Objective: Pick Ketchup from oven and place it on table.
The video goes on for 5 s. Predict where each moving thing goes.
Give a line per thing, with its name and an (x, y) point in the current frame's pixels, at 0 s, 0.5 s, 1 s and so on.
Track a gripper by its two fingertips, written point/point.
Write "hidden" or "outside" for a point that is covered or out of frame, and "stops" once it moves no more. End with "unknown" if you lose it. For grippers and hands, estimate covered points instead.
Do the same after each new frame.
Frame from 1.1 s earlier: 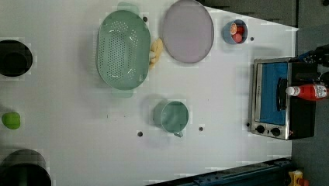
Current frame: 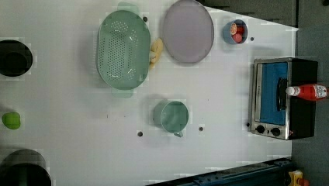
red ketchup bottle: (309, 92) (309, 92) (309, 92) (309, 92) (310, 94) (310, 95) (312, 96) hidden hidden hidden (248, 88)
robot gripper: outside outside outside outside (313, 84)/(317, 105) (313, 84)/(317, 104) (315, 85)/(320, 104) outside outside outside (241, 76)/(258, 91)

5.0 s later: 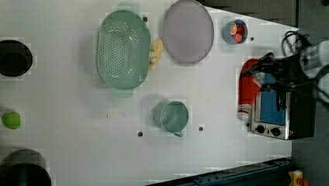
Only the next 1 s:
red ketchup bottle: (249, 87) (237, 94) (226, 100)
robot gripper: (242, 75)/(259, 90) (231, 83)/(245, 98) (220, 90)/(233, 104)

